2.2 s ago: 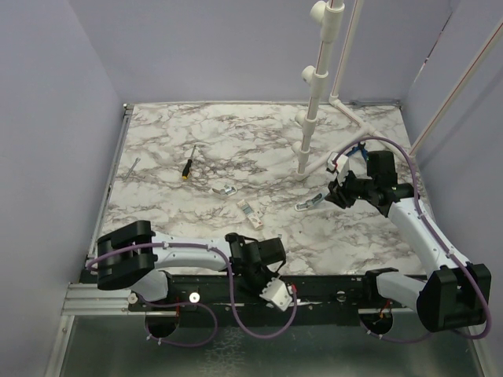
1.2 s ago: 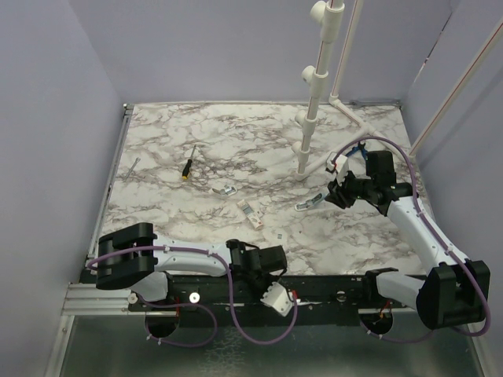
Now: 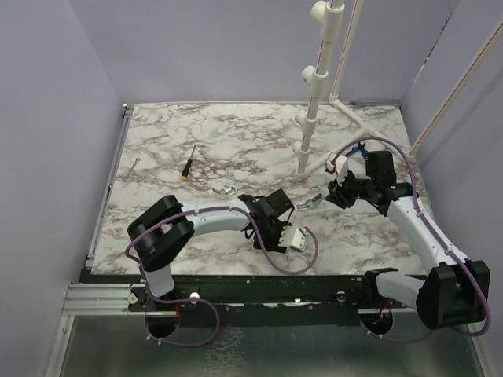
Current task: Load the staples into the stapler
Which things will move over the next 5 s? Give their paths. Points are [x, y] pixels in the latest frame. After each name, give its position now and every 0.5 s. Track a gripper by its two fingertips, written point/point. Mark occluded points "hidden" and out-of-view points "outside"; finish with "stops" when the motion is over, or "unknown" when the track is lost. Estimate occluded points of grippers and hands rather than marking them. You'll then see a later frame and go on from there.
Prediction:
robot's left gripper: [272, 241]/[269, 251] [268, 242]/[266, 249] [270, 242]/[267, 250] [271, 245]/[269, 250] [270, 246]/[268, 251] [269, 247]/[268, 250] [266, 244]/[266, 246] [279, 215]/[279, 217] [289, 207]/[289, 208] [289, 211]/[289, 211] [290, 212]/[290, 213]
robot's right gripper: [326, 198]/[330, 191] [326, 199]/[330, 192] [326, 199]/[330, 192] [326, 199]/[330, 192] [326, 199]/[330, 192] [326, 199]/[330, 192] [324, 197]/[328, 191] [317, 192]/[320, 182] [310, 202]/[310, 190] [295, 217]/[294, 207] [291, 214]/[290, 207]

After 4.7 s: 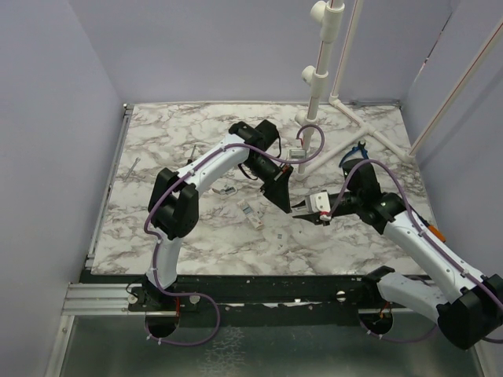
strip of staples: [290, 213] [290, 213] [290, 213] [290, 213] [290, 213] [289, 214] [293, 219] [302, 209] [309, 204] [323, 197] [332, 199]
robot's left gripper: [290, 211]/[290, 211] [290, 212]/[290, 212] [290, 211]/[290, 212] [290, 211]/[290, 211] [290, 211]/[290, 212] [286, 208]/[285, 211] [261, 189]/[261, 193] [248, 168]/[253, 176] [241, 153]/[252, 167] [282, 187]/[287, 205] [297, 193]/[303, 210]
robot's right gripper: [293, 216]/[291, 208] [291, 214]/[290, 208] [291, 213]/[290, 209] [291, 213]/[290, 210] [290, 212]/[290, 212] [290, 214]/[290, 214] [294, 216]/[294, 216] [306, 206]/[306, 206] [310, 202]/[310, 202] [325, 196]/[325, 196] [335, 198]/[335, 198]

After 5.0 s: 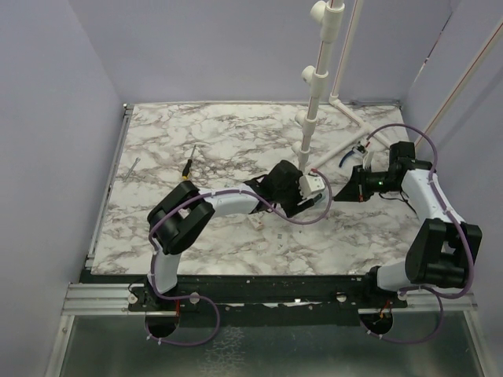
strip of staples: [332, 199] [332, 200] [332, 201] [328, 205] [318, 212] [310, 216] [303, 219] stops
white PVC pipe frame: [355, 96] [355, 96] [355, 96] [355, 96] [355, 96] [354, 96] [351, 95] [349, 95] [346, 94] [343, 93] [340, 93]
robot's left gripper: [297, 193]/[303, 210] [300, 201]/[303, 209] [300, 209]/[302, 212] [293, 222]/[296, 228] [286, 209]/[293, 222] [250, 171]/[260, 183] [242, 166]/[252, 178] [243, 169]/[253, 181] stops
robot's right gripper: [335, 198]/[335, 198] [335, 200]/[335, 200] [336, 201]/[336, 201] [336, 202]/[336, 202] [324, 206]/[324, 206] [305, 216]/[305, 216] [301, 218]/[301, 218] stops

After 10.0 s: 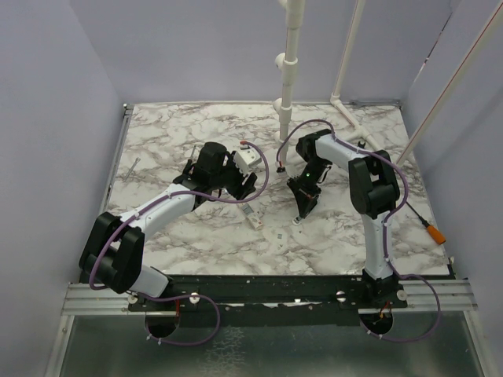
strip of staples: [301, 218] [301, 218] [301, 218] [300, 218] [289, 212] hidden hidden hidden hidden hidden hidden
robot's left gripper: [246, 175]/[255, 189] [246, 175]/[256, 189] [246, 176]/[255, 189] [246, 178]/[256, 191] [263, 186]/[268, 203] [285, 199]/[285, 218] [285, 193]/[287, 208] [287, 195]/[289, 210] [287, 193]/[289, 206] stops
robot's right gripper: [301, 217]/[301, 217] [301, 216]/[301, 216] [302, 216]/[302, 216] [301, 217]/[301, 217] [290, 211]/[290, 211] [287, 204]/[287, 204] [291, 203]/[291, 203] stops

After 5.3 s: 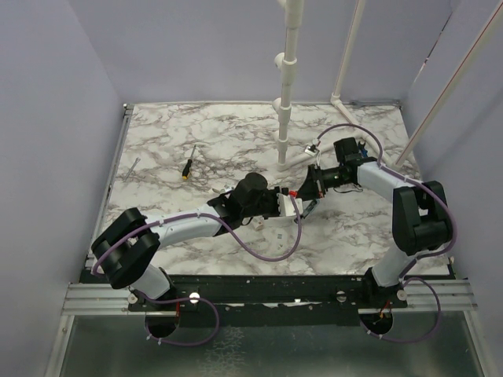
robot's left gripper: [289, 197]/[290, 205] [289, 198]/[289, 205] [289, 199]/[290, 203] [290, 200]/[290, 202] [290, 199]/[290, 202] [294, 203]/[294, 205] [295, 219]/[296, 221] [288, 218]/[289, 220] [282, 218]/[282, 219] stops
robot's right gripper: [292, 200]/[292, 200] [292, 200]/[292, 200] [292, 200]/[292, 200] [292, 200]/[292, 200] [295, 195]/[296, 194] [310, 188]/[311, 187] [330, 189]/[332, 187] [331, 192]/[333, 190] stops

